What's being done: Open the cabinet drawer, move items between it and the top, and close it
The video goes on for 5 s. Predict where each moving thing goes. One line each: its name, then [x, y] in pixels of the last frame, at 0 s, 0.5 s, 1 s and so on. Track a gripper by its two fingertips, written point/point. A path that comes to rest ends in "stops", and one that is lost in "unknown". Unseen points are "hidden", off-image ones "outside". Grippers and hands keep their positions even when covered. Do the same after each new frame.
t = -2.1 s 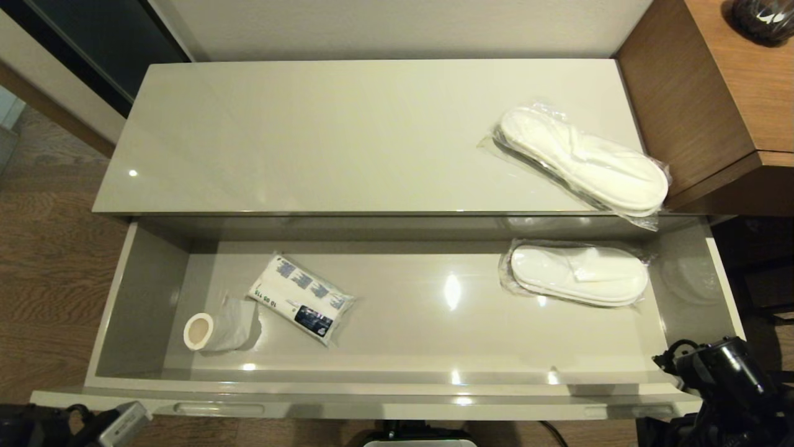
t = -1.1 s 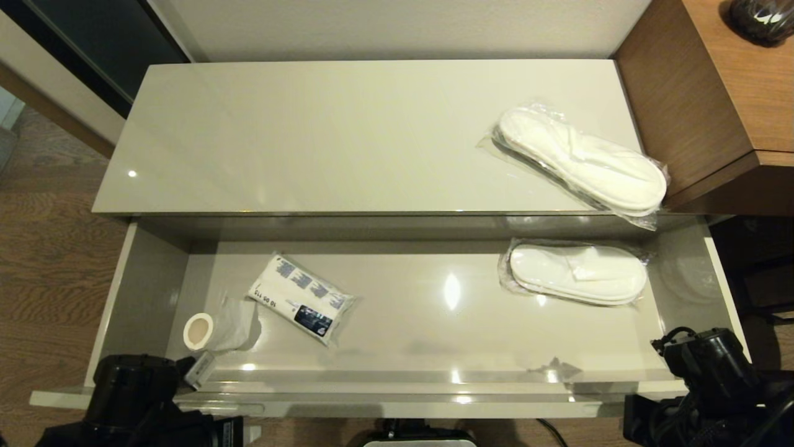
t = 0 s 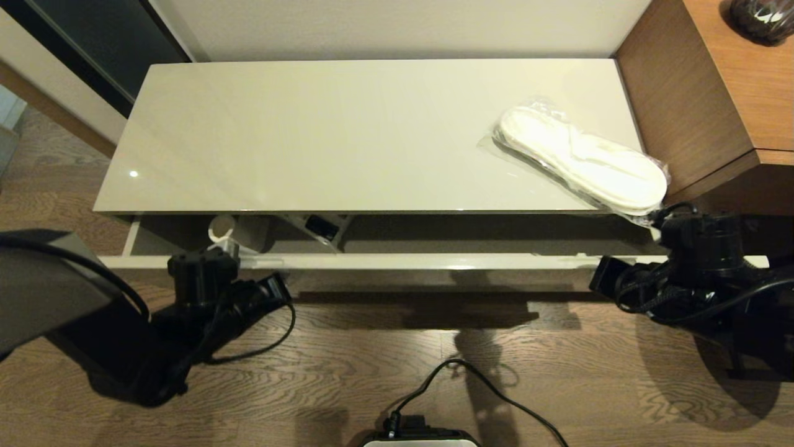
glossy cream cabinet drawer: [422, 258] [420, 243] stops
robot's left gripper: [280, 283]/[282, 282] [256, 215]/[258, 214] [169, 177]/[172, 175] outside outside outside outside outside outside outside outside
robot's right gripper: [587, 281]/[589, 282] [605, 241]/[606, 242] [668, 247]/[670, 247] outside outside outside outside outside outside outside outside

